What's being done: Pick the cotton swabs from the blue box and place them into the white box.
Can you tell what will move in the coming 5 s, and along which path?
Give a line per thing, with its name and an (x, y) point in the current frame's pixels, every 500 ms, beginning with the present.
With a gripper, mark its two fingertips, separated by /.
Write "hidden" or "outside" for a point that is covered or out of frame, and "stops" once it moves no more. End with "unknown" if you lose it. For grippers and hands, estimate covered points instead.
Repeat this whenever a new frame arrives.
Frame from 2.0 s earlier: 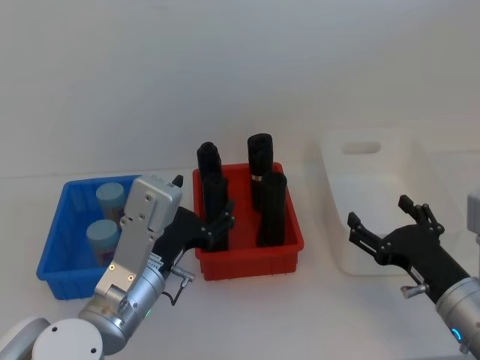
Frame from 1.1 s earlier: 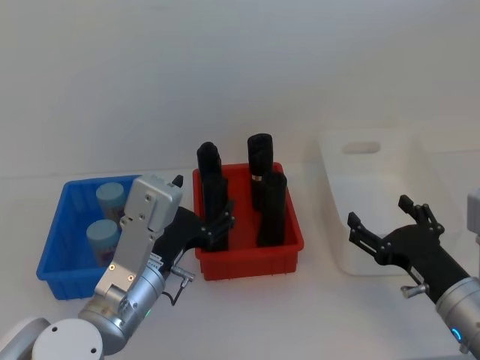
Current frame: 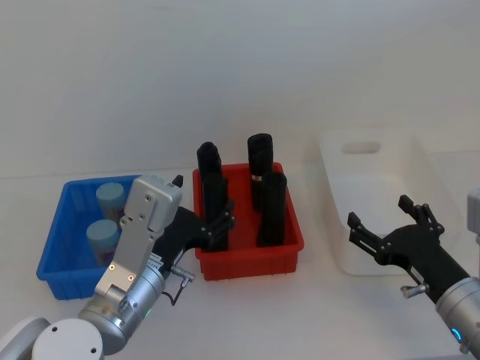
cotton swab jar with blue lid: (105, 243) (105, 243) (105, 243) hidden hidden (105, 243) (106, 243) (108, 242) (114, 224) (124, 203) (154, 171)
robot's left gripper: (179, 182)/(228, 205) (173, 180)/(222, 201) (137, 182)/(187, 195) (104, 196)/(153, 205) (92, 213)/(138, 220) (83, 224)/(128, 229) (80, 227)/(124, 231) (91, 228)/(120, 230) (94, 223)/(122, 226) (105, 179)/(134, 185) (137, 146)/(167, 157)

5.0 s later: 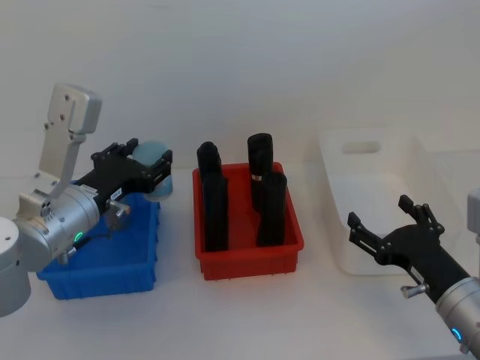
cotton swab jar with blue lid: (154, 171) (191, 165) (217, 163) (227, 163) (230, 163) (230, 163) (230, 163) (230, 163) (228, 162) (225, 160) (262, 148)
robot's left gripper: (137, 146)/(167, 157) (176, 135)/(204, 150) (204, 130)/(231, 148) (212, 129)/(239, 148) (215, 129)/(241, 148) (215, 129)/(242, 148) (216, 129)/(242, 148) (216, 129)/(242, 148) (215, 129)/(242, 148) (208, 125)/(248, 154) (208, 125)/(248, 154)
robot's right gripper: (351, 217)/(400, 200) (351, 217)/(400, 200) (351, 217)/(400, 200) (332, 218)/(379, 196) (293, 214)/(337, 181) (258, 202)/(297, 160) (242, 202)/(277, 158) (225, 196)/(258, 154) (217, 186)/(238, 159) (215, 185)/(236, 158) (247, 170)/(270, 146)

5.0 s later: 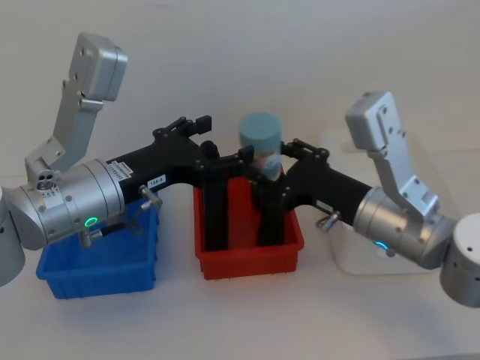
cotton swab jar with blue lid: (262, 148) (314, 137) (367, 137) (390, 166) (389, 183) (394, 234) (392, 244) stops
robot's left gripper: (208, 125)/(248, 154) (208, 125)/(248, 154) (208, 125)/(248, 154) (208, 125)/(248, 154) (208, 125)/(248, 154) (208, 125)/(248, 154) (208, 125)/(248, 154) (208, 125)/(248, 154) (203, 135)/(245, 164) (192, 154)/(237, 180) (184, 173)/(231, 197)
robot's right gripper: (247, 170)/(270, 146) (301, 151)/(328, 133) (349, 153)/(378, 141) (372, 180)/(400, 173) (372, 196)/(400, 189) (365, 199)/(408, 187) (373, 176)/(418, 163) (384, 155)/(433, 142) (377, 170)/(426, 156) (362, 199)/(410, 183) (351, 217)/(400, 200)

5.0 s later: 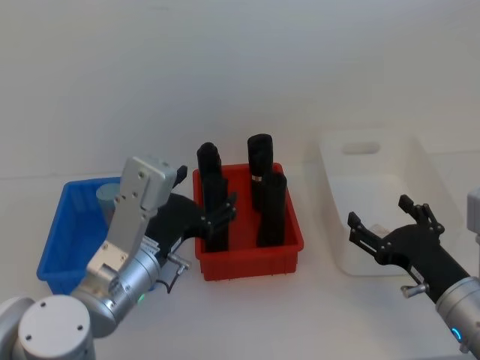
black folded umbrella: (272, 210) (272, 210) (272, 210) (272, 210) (272, 210) (272, 210) (272, 210) (272, 210) (272, 210) (269, 209) (269, 199)
robot's left gripper: (184, 173)/(231, 197) (180, 183)/(228, 205) stops
robot's right gripper: (351, 217)/(400, 200) (351, 218)/(400, 200) (351, 217)/(400, 200) (351, 217)/(400, 200) (347, 216)/(395, 198) (307, 207)/(351, 185) (270, 198)/(309, 174) (257, 195)/(294, 172) (249, 197)/(284, 176) (249, 195)/(269, 183) (253, 177)/(268, 168)

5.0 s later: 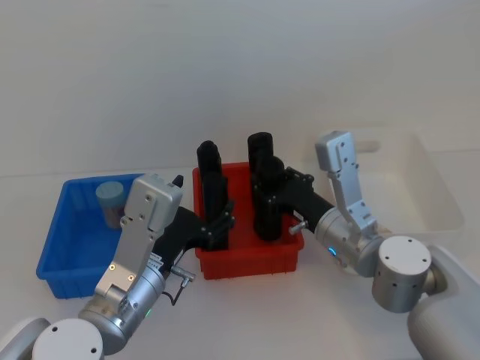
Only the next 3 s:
black folded umbrella: (269, 199) (283, 173) (314, 157) (361, 156) (362, 189) (365, 210) (370, 212)
robot's right gripper: (253, 177)/(268, 168) (269, 150)/(283, 143) (303, 133)/(319, 126) (350, 130)/(367, 124) (364, 144)/(381, 139) (350, 155)/(388, 144) (347, 159)/(392, 145)

